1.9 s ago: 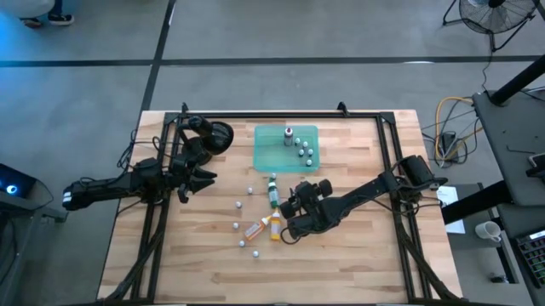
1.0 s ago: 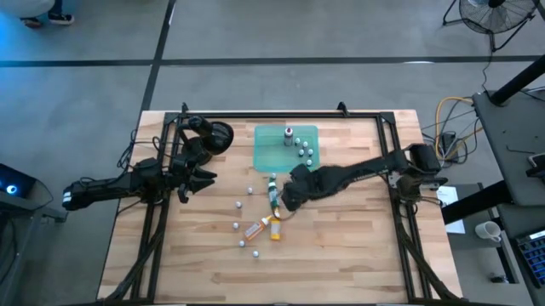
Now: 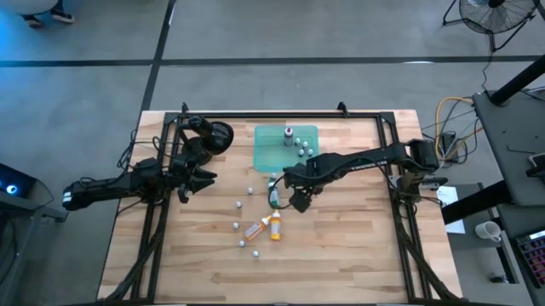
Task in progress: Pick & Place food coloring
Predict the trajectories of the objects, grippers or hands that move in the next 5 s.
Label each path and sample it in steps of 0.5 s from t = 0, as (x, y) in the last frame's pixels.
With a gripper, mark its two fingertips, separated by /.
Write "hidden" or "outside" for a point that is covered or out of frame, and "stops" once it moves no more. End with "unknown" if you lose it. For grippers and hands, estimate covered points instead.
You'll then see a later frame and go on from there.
robot's right gripper: (303, 198)/(312, 187) (306, 197)/(313, 188) (306, 196)/(312, 188) (300, 190)/(303, 185) (294, 162)/(297, 157) (289, 147)/(293, 143) (290, 149)/(293, 145) (296, 156)/(299, 152) (294, 160)/(299, 153) (298, 158)/(303, 150) (296, 201)/(288, 193)

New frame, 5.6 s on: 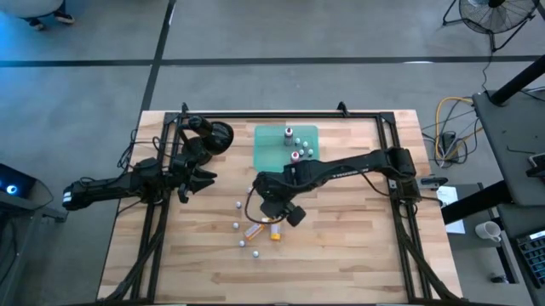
robot's right gripper: (273, 214)/(265, 206) (269, 187)/(277, 182) (270, 180)/(278, 179) (271, 173)/(280, 173) (271, 177)/(280, 178) (270, 175)/(278, 176) (270, 173)/(278, 173) (271, 173)/(276, 173) (271, 174)/(276, 174) (272, 175)/(276, 175) (272, 158)/(275, 157)

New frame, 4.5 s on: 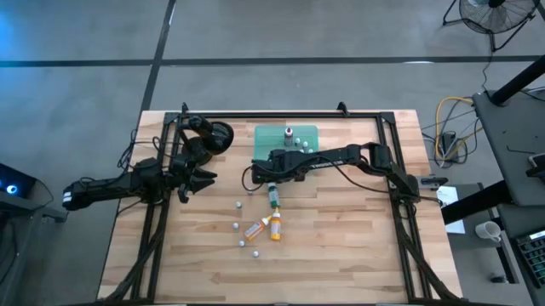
robot's right gripper: (272, 175)/(276, 175) (272, 158)/(275, 157) (273, 146)/(276, 145) (278, 150)/(281, 148) (280, 151)/(283, 149) (280, 151)/(283, 149) (280, 152)/(283, 149) (279, 153)/(284, 148) (263, 155)/(266, 148) (249, 191)/(245, 183) (249, 194)/(245, 187)

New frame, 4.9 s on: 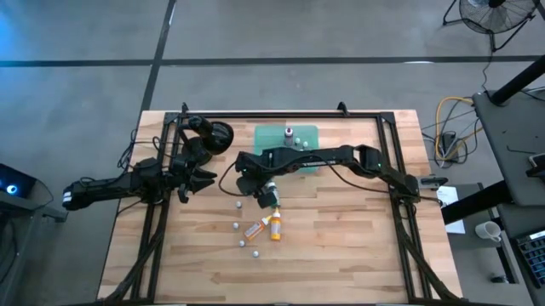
robot's right gripper: (249, 194)/(245, 187) (249, 191)/(246, 184) (250, 194)/(246, 187) (250, 194)/(247, 188) (250, 193)/(249, 189) (247, 179)/(247, 175) (264, 144)/(266, 141) (271, 142)/(272, 140) (272, 143)/(273, 140) (275, 147)/(275, 143) (270, 143)/(270, 136)

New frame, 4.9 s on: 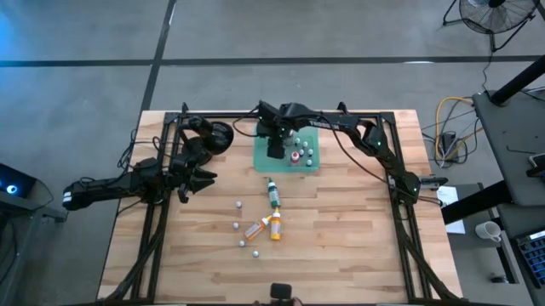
robot's left gripper: (216, 176)/(214, 180) (216, 176)/(215, 180) (216, 176)/(214, 180) (209, 164)/(206, 166) (213, 173)/(210, 174) (230, 178)/(231, 182) (237, 208)/(239, 211) (234, 205)/(235, 210) (239, 203)/(238, 208) (244, 202)/(244, 207) (243, 203)/(243, 208)
robot's right gripper: (271, 144)/(272, 138) (256, 170)/(251, 161) (248, 182)/(245, 174) (260, 182)/(259, 173) (288, 199)/(288, 190) (316, 177)/(318, 168) (333, 168)/(334, 160) (331, 156)/(334, 149) (332, 150)/(335, 143) stops

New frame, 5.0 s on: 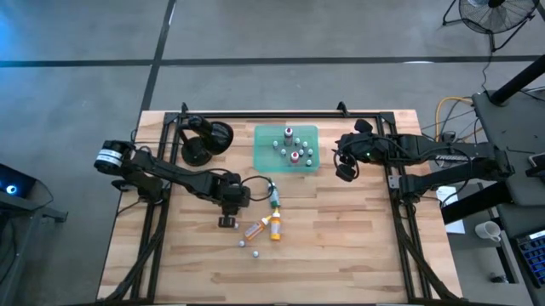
robot's left gripper: (243, 203)/(243, 208) (242, 203)/(241, 207) (243, 203)/(243, 204) (258, 162)/(258, 163) (267, 133)/(268, 134) (267, 141)/(267, 142) (266, 136)/(268, 139) (264, 143)/(265, 147) (244, 212)/(242, 216) (242, 224)/(241, 229) (242, 219)/(241, 224)

